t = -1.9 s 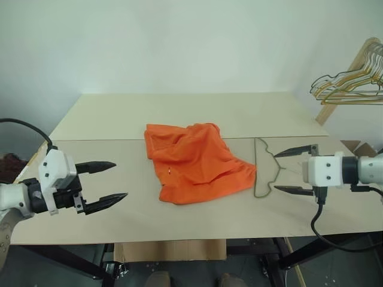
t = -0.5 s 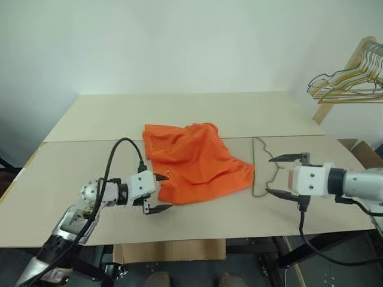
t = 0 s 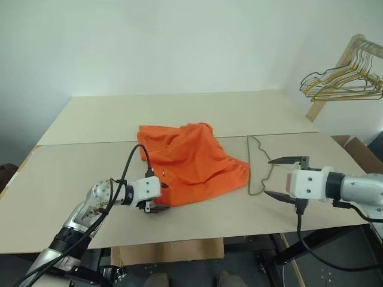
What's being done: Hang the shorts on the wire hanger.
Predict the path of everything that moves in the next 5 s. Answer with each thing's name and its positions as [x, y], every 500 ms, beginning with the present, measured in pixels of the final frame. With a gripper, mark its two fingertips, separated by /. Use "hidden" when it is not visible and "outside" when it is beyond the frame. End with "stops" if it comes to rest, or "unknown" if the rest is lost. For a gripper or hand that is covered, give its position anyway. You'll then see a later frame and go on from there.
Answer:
orange shorts: [189, 164] [189, 163] [182, 164] [178, 165] [176, 166] [175, 148] [174, 118] [172, 121] [167, 160] [166, 180] [167, 185]
green wire hanger: [260, 165] [259, 165] [259, 165] [257, 165] [257, 164] [260, 165] [264, 167] [254, 163] [251, 164] [253, 165] [255, 166]
left gripper: [169, 186]/[170, 207] [164, 193]/[165, 195] [147, 191]/[147, 193] [141, 190]/[141, 193] [139, 191]/[139, 193] [133, 151]/[134, 154] [125, 86]/[126, 88] [117, 110]/[118, 113] [116, 187]/[116, 190] [116, 229]/[117, 233] [101, 218]/[103, 246]
right gripper: [267, 162]/[264, 191] [266, 159]/[262, 188] [238, 165]/[240, 186] [227, 165]/[232, 185] [225, 174]/[228, 183] [226, 148]/[228, 150] [230, 95]/[230, 98] [232, 111]/[232, 114] [220, 170]/[222, 174] [223, 197]/[226, 201] [235, 182]/[240, 204]

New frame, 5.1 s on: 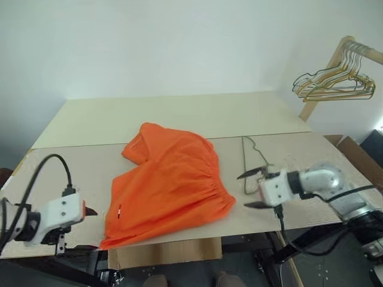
green wire hanger: [256, 166] [258, 164] [256, 163] [252, 163] [250, 164] [219, 94] [201, 93] [190, 98] [181, 103] [178, 105] [175, 107]
left gripper: [98, 214]/[99, 248] [133, 173]/[141, 204] [156, 167]/[164, 197] [157, 167]/[166, 197] [157, 167]/[167, 197] [154, 116]/[166, 115] [160, 107]/[166, 106] [163, 98]/[167, 98] [163, 95]/[165, 96] [153, 94]/[155, 96] [144, 93]/[146, 95]
right gripper: [237, 178]/[244, 204] [235, 154]/[244, 163] [235, 167]/[238, 175] [233, 170]/[236, 175] [232, 172]/[234, 173] [218, 126]/[221, 126] [207, 130]/[208, 130] [201, 135]/[200, 137] [202, 141]/[197, 148] [204, 153]/[202, 160] [207, 164]/[208, 172]

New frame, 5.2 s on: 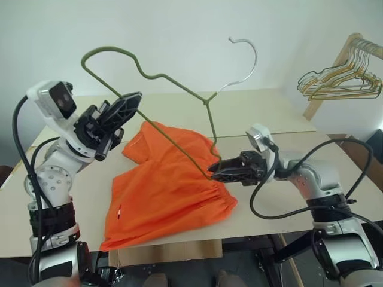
green wire hanger: [174, 108] [174, 108] [174, 108] [219, 137] [256, 173] [260, 184] [254, 183] [253, 182] [242, 180] [231, 172] [225, 165]
left gripper: [140, 92]/[142, 95] [143, 96]/[144, 101] [146, 100]/[146, 107] [160, 153]/[165, 172] [163, 179]/[169, 204] [163, 185]/[168, 210] [162, 188]/[167, 213] [161, 190]/[166, 215] [161, 193]/[165, 219] [161, 197]/[165, 223] [161, 200]/[165, 225]
right gripper: [208, 169]/[210, 176] [203, 173]/[203, 178] [202, 174]/[201, 176] [234, 188]/[234, 190] [270, 212]/[270, 214] [277, 221]/[277, 224] [270, 219]/[270, 221] [272, 218]/[272, 220] [264, 215]/[264, 217] [251, 204]/[251, 206] [244, 195]/[244, 197]

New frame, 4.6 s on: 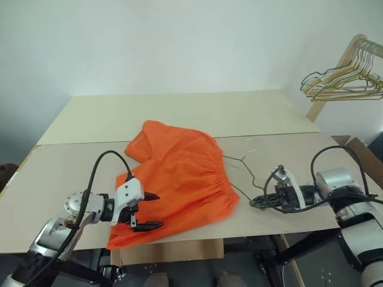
orange shorts: [172, 184] [173, 182] [174, 179] [170, 178] [166, 178] [164, 180] [162, 183] [162, 185] [162, 185] [159, 181] [155, 179]
green wire hanger: [229, 171] [224, 163] [220, 151] [212, 144] [203, 137] [196, 139] [191, 141] [187, 143] [186, 144] [183, 135] [182, 132]
left gripper: [160, 198]/[165, 224] [161, 200]/[165, 226] [160, 202]/[165, 228] [156, 145]/[162, 173] [153, 88]/[159, 118] [156, 106]/[159, 128] [158, 124]/[161, 136] [161, 138]/[163, 142] [161, 138]/[162, 141] [157, 129]/[159, 131] [157, 125]/[158, 127]
right gripper: [250, 202]/[250, 204] [243, 193]/[243, 195] [236, 182]/[236, 184] [233, 177]/[233, 179] [229, 172]/[229, 173] [225, 172]/[225, 174] [223, 172]/[223, 174] [220, 172]/[220, 174] [220, 168]/[219, 174] [256, 149]/[246, 161] [227, 172]/[220, 178]

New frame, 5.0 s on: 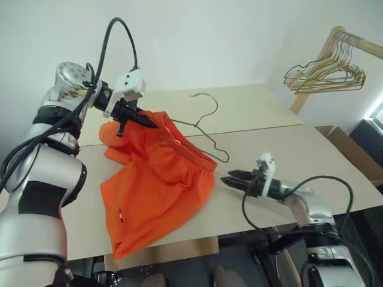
orange shorts: [155, 179] [155, 179] [157, 178] [160, 177] [171, 177] [185, 175] [188, 177] [191, 178] [191, 178] [192, 179] [197, 179]
green wire hanger: [182, 132] [182, 132] [181, 129] [179, 131] [179, 139] [187, 138] [190, 139] [192, 139] [193, 137] [194, 137] [201, 138]
left gripper: [157, 125]/[158, 127] [157, 125]/[159, 127] [155, 123]/[157, 125] [153, 124]/[154, 126] [152, 130]/[153, 132] [158, 132]/[159, 134] [160, 136]/[160, 138] [162, 138]/[162, 140] [164, 136]/[165, 138] [166, 137]/[166, 138] [161, 130]/[162, 139]
right gripper: [227, 172]/[220, 178] [210, 175]/[205, 181] [212, 172]/[210, 176] [218, 170]/[218, 172] [231, 164]/[231, 166] [240, 149]/[239, 151] [230, 144]/[229, 147] [225, 139]/[223, 147] [226, 137]/[221, 151] [226, 141]/[221, 152] [229, 146]/[226, 151]

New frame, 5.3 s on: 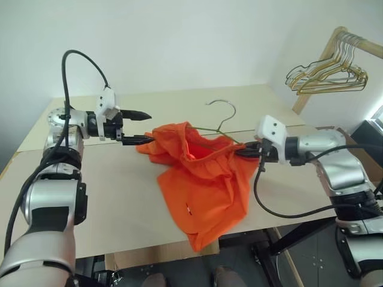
orange shorts: [204, 179] [225, 179] [255, 163] [294, 158] [320, 148] [335, 146] [332, 152] [330, 157] [329, 157] [330, 151] [347, 182]
green wire hanger: [211, 138] [237, 134] [286, 113] [344, 111] [371, 108] hidden hidden hidden hidden hidden hidden
left gripper: [152, 117]/[155, 139] [153, 117]/[158, 138] [158, 111]/[163, 134] [166, 106]/[174, 129] [168, 103]/[176, 126] [165, 105]/[173, 128] [165, 107]/[172, 131] [165, 109]/[171, 134] [164, 108]/[171, 132] [151, 111]/[159, 135] [119, 149]/[135, 166]
right gripper: [236, 149]/[235, 152] [261, 149]/[259, 152] [300, 140]/[298, 143] [339, 134]/[338, 138] [351, 116]/[349, 118] [365, 104]/[364, 106] outside outside outside [341, 75]/[302, 90] [246, 117]/[230, 137]

